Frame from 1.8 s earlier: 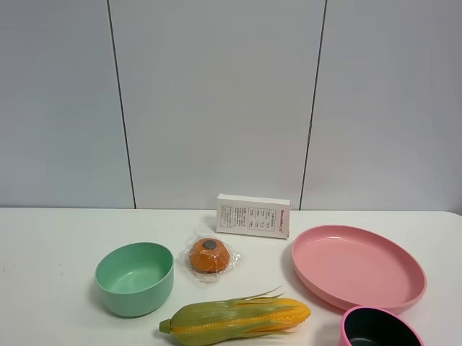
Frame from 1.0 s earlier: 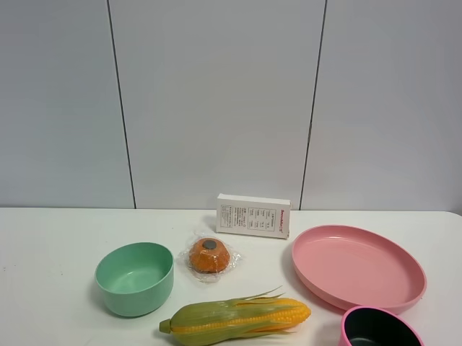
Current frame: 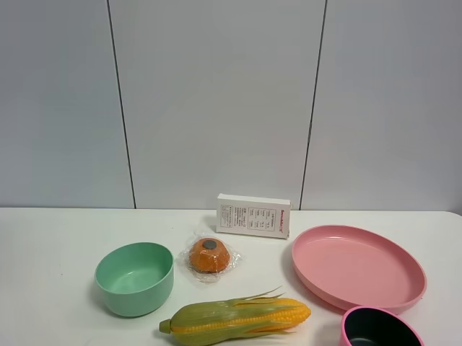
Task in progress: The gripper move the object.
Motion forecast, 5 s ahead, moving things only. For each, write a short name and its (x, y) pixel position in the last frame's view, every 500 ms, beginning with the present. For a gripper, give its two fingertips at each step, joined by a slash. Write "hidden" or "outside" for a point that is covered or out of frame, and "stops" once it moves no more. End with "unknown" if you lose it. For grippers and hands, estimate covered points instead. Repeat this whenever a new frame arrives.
orange pastry in clear plastic wrapper: (209, 257) (209, 257) (209, 257) (209, 257) (209, 258) (209, 259) (211, 258) (211, 257) (211, 257) (213, 234) (209, 180)
black robot gripper: outside (215, 172)/(213, 167) (211, 215)/(209, 203) (221, 246)/(217, 228) (218, 263)/(214, 244) (217, 274)/(214, 254) (219, 274)/(216, 255) (219, 276)/(216, 258) (218, 278)/(215, 263) (220, 250)/(218, 239) (219, 197)/(217, 188)

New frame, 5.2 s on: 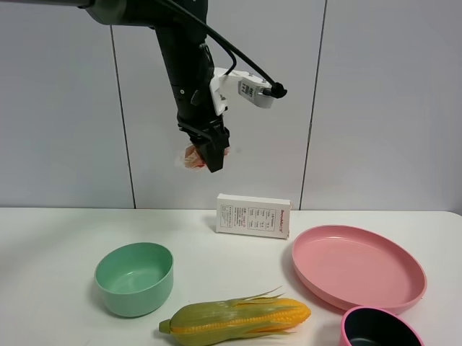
orange pastry in clear plastic wrapper: (204, 154) (133, 201) (126, 231) (129, 236) (131, 241) (132, 246) (134, 256) (134, 265) stops
black robot gripper: (217, 170)/(214, 163) (147, 218)/(148, 209) (137, 250)/(139, 239) (140, 254)/(142, 243) (142, 258)/(144, 247) (143, 263)/(146, 252) (145, 272)/(148, 258) (141, 267)/(145, 250) (103, 181)/(104, 169) (65, 95)/(63, 88) outside

